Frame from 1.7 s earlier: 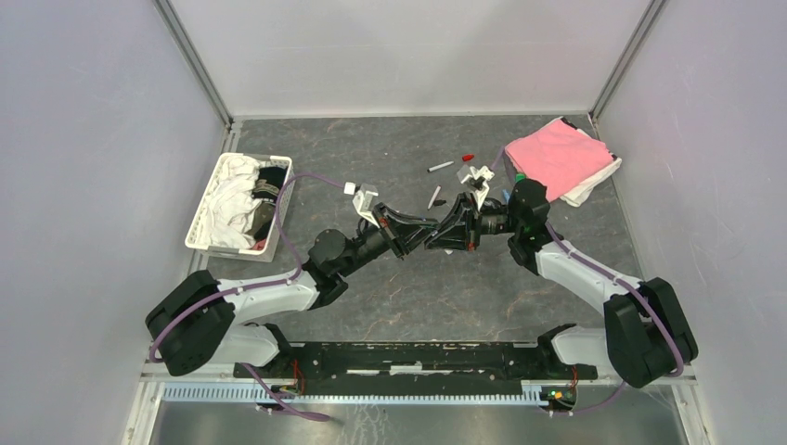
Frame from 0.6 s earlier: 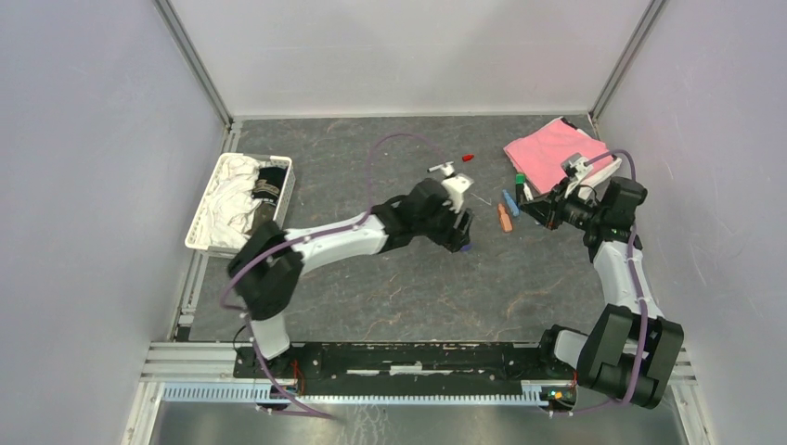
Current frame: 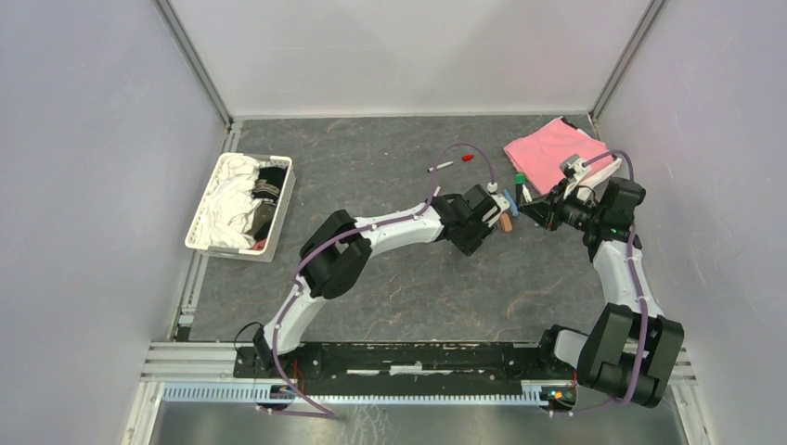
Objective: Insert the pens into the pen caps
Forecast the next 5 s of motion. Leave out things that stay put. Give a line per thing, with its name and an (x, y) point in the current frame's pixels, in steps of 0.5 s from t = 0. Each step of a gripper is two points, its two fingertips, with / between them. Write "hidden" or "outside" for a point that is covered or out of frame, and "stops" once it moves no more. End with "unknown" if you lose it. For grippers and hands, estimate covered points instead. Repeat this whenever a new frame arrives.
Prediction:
white pen with blue tip: (532, 203) (532, 203) (532, 203) (532, 203) (516, 209) (489, 221) (457, 236) (452, 237) (451, 236) (453, 233) (465, 222)
small blue pen cap: hidden hidden hidden hidden hidden hidden (423, 197) (436, 199) (441, 200) (450, 209) (456, 207)
robot's left gripper: (464, 242)/(473, 250) (465, 246)/(468, 249) (462, 245)/(465, 248) (465, 246)/(465, 246) (446, 249)/(446, 249) (425, 207)/(425, 207) (423, 194)/(423, 194) (436, 195)/(436, 195) stops
robot's right gripper: (521, 205)/(522, 204) (521, 205)/(522, 204) (521, 205)/(522, 204) (520, 205)/(522, 204) (520, 205)/(521, 204) (474, 225)/(475, 224) (445, 239)/(446, 238) (438, 241)/(438, 240) (439, 238)/(440, 237) (441, 236)/(441, 235) (450, 230)/(451, 229)

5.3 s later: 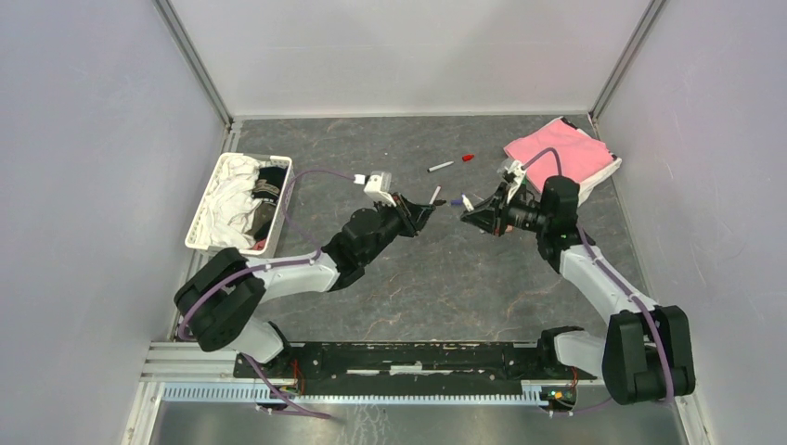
white pen with blue tip: (475, 213) (507, 208) (518, 207) stops
robot's left gripper: (430, 205)/(433, 206) (434, 189)/(451, 197) (442, 191)/(454, 208) (452, 199)/(457, 213) (456, 203)/(457, 207) (457, 220)/(457, 220) (429, 260)/(429, 260) (414, 251)/(419, 259) (436, 267)/(436, 267) (427, 272)/(427, 272) (424, 252)/(424, 252)
robot's right gripper: (463, 215)/(464, 214) (497, 209)/(498, 208) (509, 208)/(510, 207) stops

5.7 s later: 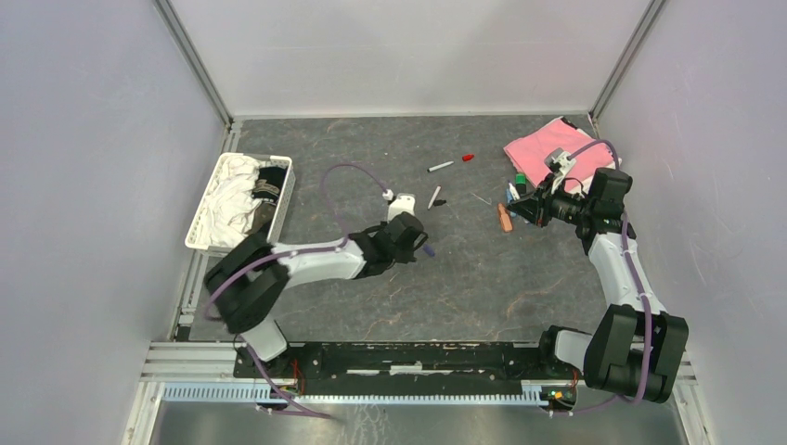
white pen with blue tip: (519, 202) (519, 201) (519, 200) (519, 200) (519, 200) (519, 200) (519, 200) (510, 207) (488, 225) (464, 250) (443, 272)
robot's left gripper: (408, 246)/(408, 246) (384, 209)/(414, 208) (416, 250)/(433, 244) (416, 256)/(432, 250) (421, 251)/(428, 248) (421, 251)/(426, 250) (421, 252)/(424, 252) (422, 251)/(423, 251) (412, 252)/(413, 251) (406, 251)/(407, 251) (406, 252)/(407, 251)
robot's right gripper: (509, 204)/(510, 202) (509, 202)/(511, 201) (509, 202)/(511, 201) (509, 202)/(511, 201) (509, 202)/(511, 200) (509, 202)/(510, 200) (509, 201)/(510, 200) (505, 206)/(506, 204) (478, 221)/(478, 220) (452, 257)/(453, 256) (434, 277)/(434, 277)

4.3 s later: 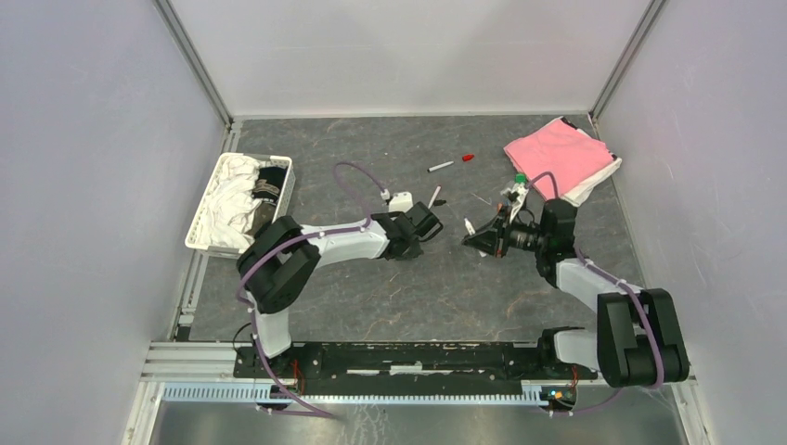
white pen with blue tip: (475, 237) (451, 264) (441, 273) (437, 275) (433, 278) stops
robot's right gripper: (464, 239)/(465, 238) (440, 270)/(440, 270) (432, 278)/(433, 278) (426, 284)/(427, 283) (424, 283)/(425, 283) stops

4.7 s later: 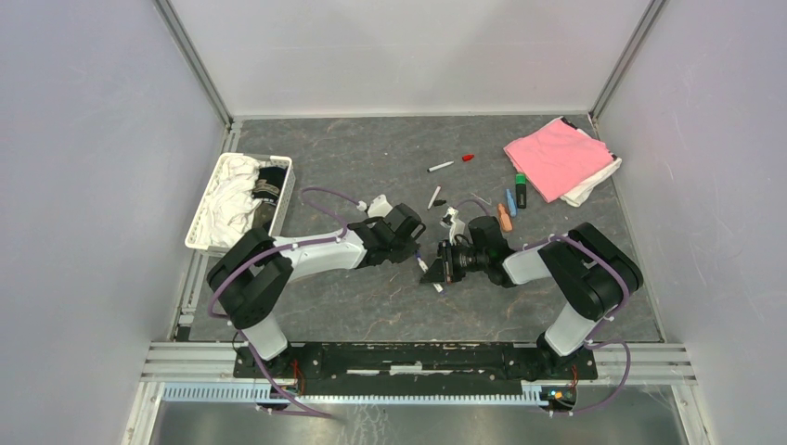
white pen with blue tip: (429, 274) (431, 274) (433, 275) (437, 272) (443, 261) (445, 249) (453, 240) (459, 237) stops
small blue pen cap: (417, 256) (418, 256) (419, 256) hidden hidden (435, 225) (443, 222) (449, 220) stops
robot's left gripper: (414, 249)/(415, 249) (415, 250)/(415, 250) (418, 254)/(419, 254) (423, 257)/(423, 257) (435, 251)/(435, 251) (429, 248)/(430, 247) (419, 235)/(440, 244) (431, 211)/(449, 224) (447, 215)/(456, 221) (454, 214)/(456, 216) (458, 214)/(459, 214)
robot's right gripper: (422, 280)/(423, 279) (422, 279)/(423, 279) (423, 279)/(425, 279) (428, 281)/(429, 281) (430, 260)/(431, 259) (432, 249)/(433, 248) (441, 240)/(442, 239) stops

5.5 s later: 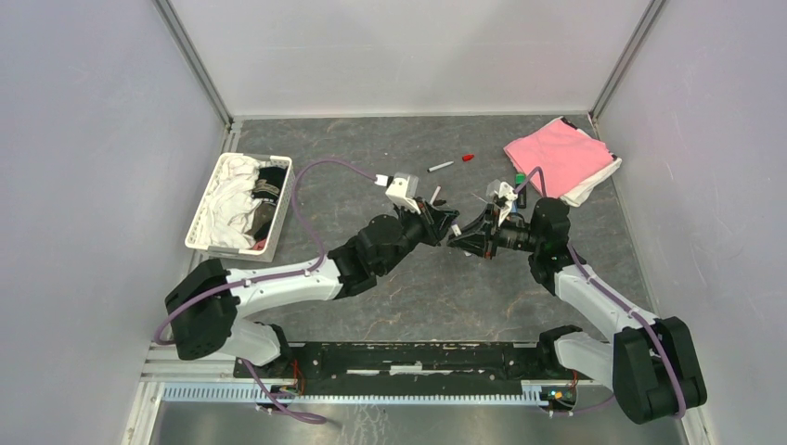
white pen with blue tip: (460, 236) (459, 236) (458, 236) (457, 236) (456, 237) (456, 237) (456, 238) (455, 240) (454, 238) (452, 242) (449, 256)
robot's left gripper: (457, 213)/(458, 213) (455, 216)/(463, 218) (434, 217)/(459, 226) (448, 213)/(462, 222) (451, 214)/(461, 220) (454, 212)/(458, 214) (457, 213)/(457, 213) (453, 219)/(453, 219) (452, 214)/(452, 214) (457, 216)/(457, 216) (453, 232)/(453, 232)

